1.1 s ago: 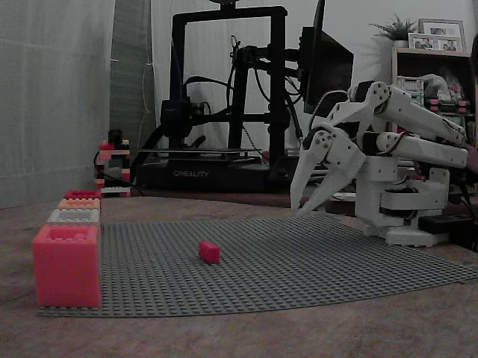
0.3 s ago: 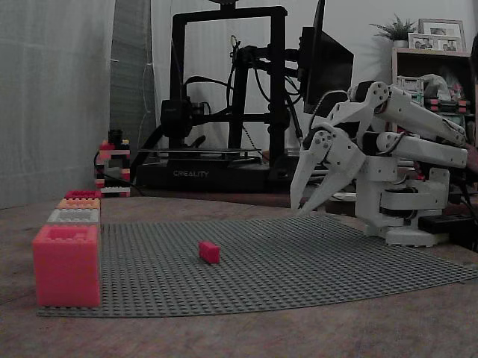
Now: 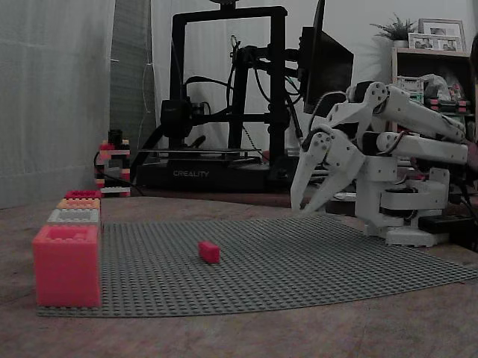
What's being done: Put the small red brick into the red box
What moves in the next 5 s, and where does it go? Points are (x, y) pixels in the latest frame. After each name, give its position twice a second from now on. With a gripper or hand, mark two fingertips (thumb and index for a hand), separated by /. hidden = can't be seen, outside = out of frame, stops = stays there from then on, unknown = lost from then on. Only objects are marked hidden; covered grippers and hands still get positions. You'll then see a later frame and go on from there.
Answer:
small red brick: (209, 252) (209, 252) (209, 252) (210, 252) (210, 251) (174, 212) (121, 160) (94, 170) (82, 180) hidden hidden
human hand on the right: outside (453, 127)/(451, 123) (443, 117)/(438, 114) (440, 118)/(436, 115) (437, 118)/(433, 115) (434, 116)/(430, 115) (430, 115)/(425, 114) (423, 114)/(417, 117) (420, 115)/(415, 120) (427, 113)/(422, 117) (448, 110)/(442, 113)
human hand on the left: outside (406, 150)/(404, 154) outside outside outside outside outside outside outside outside (396, 129)/(390, 130)
gripper: (297, 215)/(297, 215) (267, 183)/(257, 176) (240, 213)/(219, 210) (220, 250)/(199, 248) (214, 258)/(208, 258) (160, 202)/(155, 199) (122, 168)/(119, 164) (92, 175)/(90, 171) (81, 188)/(78, 183) (86, 193)/(85, 191) (155, 148)/(155, 148)

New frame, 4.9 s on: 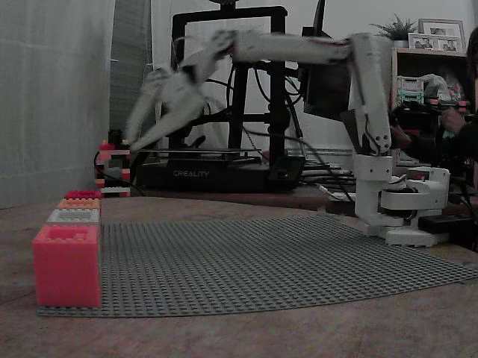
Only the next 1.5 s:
human hand on the left: (396, 129)/(390, 130) outside outside (422, 169)/(416, 174)
gripper: (129, 149)/(129, 149) (278, 198)/(278, 198) (296, 214)/(296, 214) (294, 212)/(294, 212)

